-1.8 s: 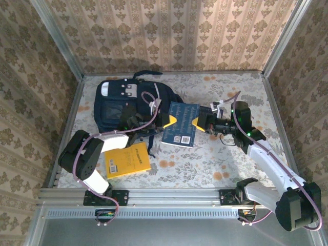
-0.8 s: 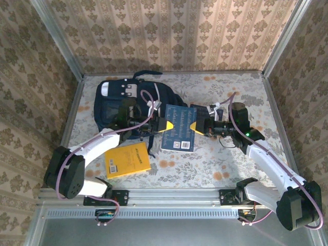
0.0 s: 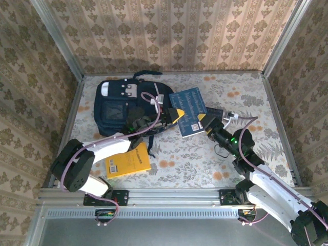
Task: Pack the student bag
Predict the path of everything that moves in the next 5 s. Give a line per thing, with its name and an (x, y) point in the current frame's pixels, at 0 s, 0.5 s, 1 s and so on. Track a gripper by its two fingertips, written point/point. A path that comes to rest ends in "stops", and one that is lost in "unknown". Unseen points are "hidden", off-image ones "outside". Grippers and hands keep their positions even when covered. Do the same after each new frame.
teal-blue book: (189, 112) (192, 111) (192, 111) (193, 112) (193, 113) (194, 113) (204, 119) (208, 126) (208, 128) (208, 129) (208, 124)
robot's left gripper: (183, 113)/(183, 112) (186, 112)/(186, 111) (186, 114)/(188, 111) (188, 114)/(189, 113) (187, 113)/(187, 112) (187, 113)/(187, 112) (167, 107)/(175, 103) (151, 104)/(161, 102) (157, 100)/(164, 99) (156, 98)/(162, 97) (164, 101)/(164, 100)
robot's right gripper: (199, 116)/(201, 121) (198, 115)/(199, 118) (198, 116)/(199, 117) (199, 118)/(199, 119) (201, 119)/(201, 123) (198, 122)/(198, 123) (211, 129)/(212, 129) (210, 133)/(211, 134) (210, 134)/(211, 135) stops

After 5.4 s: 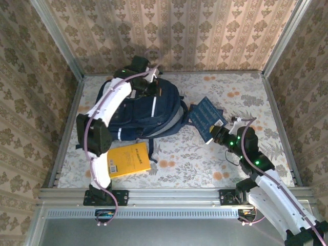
navy backpack: (139, 109) (142, 111) (156, 109) (167, 119) (167, 118) (162, 113) (157, 108) (149, 103) (130, 105) (127, 106) (127, 106)
teal-blue book: (208, 119) (193, 122) (178, 128) (167, 119) (168, 118) hidden hidden hidden hidden hidden hidden
dark indigo book: (205, 117) (205, 117) (205, 117) hidden (205, 117) (205, 117) (205, 117) (205, 117) (205, 117) (205, 117) (201, 126)
robot's left gripper: (159, 94)/(159, 94) (146, 86)/(146, 86) (156, 82)/(156, 82) (164, 90)/(164, 90) (163, 89)/(163, 89) (165, 89)/(165, 89) (159, 81)/(159, 81) (149, 77)/(149, 77) (145, 90)/(152, 87) (149, 111)/(157, 108) (152, 111)/(160, 108)
robot's right gripper: (211, 127)/(212, 128) (200, 128)/(201, 128) (186, 130)/(187, 131) (176, 122)/(177, 122) (179, 124)/(181, 124) (165, 114)/(166, 115) (153, 105)/(162, 110) (188, 106)/(195, 108) (201, 107)/(211, 111) (204, 93)/(214, 97) (205, 108)/(216, 112)

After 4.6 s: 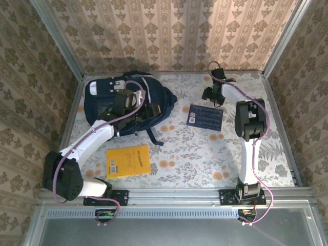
dark indigo book: (205, 117) (200, 128) (190, 140) (182, 146) (177, 147) (176, 148) (177, 147) (180, 146) (181, 142) (179, 136) (179, 131)
robot's left gripper: (151, 113)/(159, 110) (153, 111)/(160, 108) (167, 127)/(176, 125) (168, 139)/(177, 137) (162, 144)/(172, 143) (162, 145)/(171, 144) (164, 144)/(173, 143) (165, 144)/(173, 144) (157, 138)/(166, 136) (169, 132)/(174, 129) (173, 127)/(174, 126)
robot's right gripper: (205, 98)/(216, 101) (204, 112)/(215, 115) (192, 136)/(202, 139) (188, 142)/(197, 144) (184, 146)/(190, 147) (183, 142)/(189, 143) (179, 144)/(182, 146) (182, 142)/(183, 143) (184, 135)/(185, 136) (183, 130)/(183, 131) (183, 128)/(185, 129)

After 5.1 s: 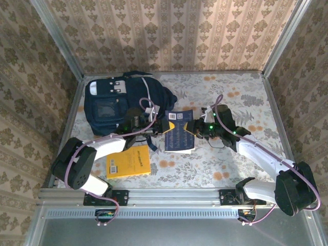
dark indigo book: (180, 131) (177, 126) (177, 125) (178, 128) (180, 131) (177, 121) (174, 112) (182, 110) (194, 114) (203, 122) (205, 126)
robot's left gripper: (173, 127)/(174, 126) (170, 120)/(170, 120) (174, 118)/(174, 117) (170, 120)/(172, 117) (171, 124)/(172, 123) (169, 116)/(169, 115) (163, 108)/(163, 107) (164, 106)/(165, 106) (153, 105)/(158, 102) (143, 97)/(150, 94) (146, 93)/(151, 90)
robot's right gripper: (184, 128)/(186, 129) (186, 127)/(196, 134) (181, 121)/(185, 127) (186, 124)/(186, 125) (184, 129)/(184, 130) (185, 126)/(187, 129) (186, 118)/(186, 122) (185, 115)/(185, 116) (203, 121)/(203, 122) (211, 127)/(212, 128) (213, 131)/(214, 131)

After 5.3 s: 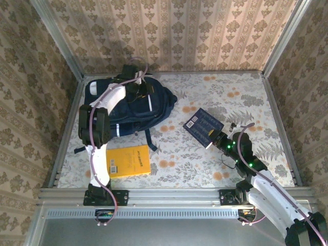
navy backpack: (127, 106) (127, 106) (136, 106) (158, 105) (169, 105) (171, 108) (174, 110) (176, 111) (175, 106) (170, 102) (169, 102)
dark indigo book: (203, 128) (203, 128) (205, 127) (211, 122) (202, 123) (190, 118) hidden hidden hidden hidden hidden
robot's left gripper: (148, 94)/(152, 92) (150, 94)/(154, 93) (158, 90)/(158, 90) (173, 86)/(173, 86) (167, 77)/(167, 77) (172, 79)/(172, 79) (174, 81)/(174, 81) (175, 79)/(175, 79) (172, 75)/(172, 75) (180, 77)/(180, 77) (175, 91)/(181, 89)
robot's right gripper: (210, 132)/(211, 132) (209, 132)/(210, 133) (213, 131)/(214, 132) (220, 125)/(222, 126) (210, 128)/(211, 128) (198, 121)/(199, 121) (186, 114)/(187, 115) (172, 106)/(176, 109) (173, 102)/(184, 107) (219, 112)/(228, 118) (204, 120)/(215, 121)

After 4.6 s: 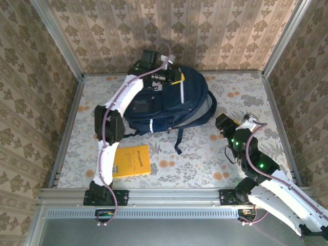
yellow book: (128, 161) (128, 161) (128, 161) (128, 161) (130, 160) (132, 160) (135, 159) (139, 161) (138, 160) (139, 159) (148, 156)
robot's left gripper: (183, 80)/(184, 79) (163, 91)/(170, 90) (114, 148)/(125, 136) (112, 174)/(121, 160) (117, 180)/(126, 167) (119, 174)/(129, 162) (123, 171)/(134, 161) (126, 169)/(137, 161) (126, 169)/(136, 161) (126, 166)/(138, 157) (126, 158)/(137, 148)
robot's right gripper: (222, 114)/(231, 120) (194, 123)/(205, 123) (144, 135)/(152, 130) (129, 146)/(135, 142) (133, 150)/(139, 145) (141, 149)/(147, 144) (152, 159)/(157, 155) (153, 160)/(159, 158) (152, 160)/(156, 159) (154, 158)/(155, 158) (163, 152)/(163, 152)

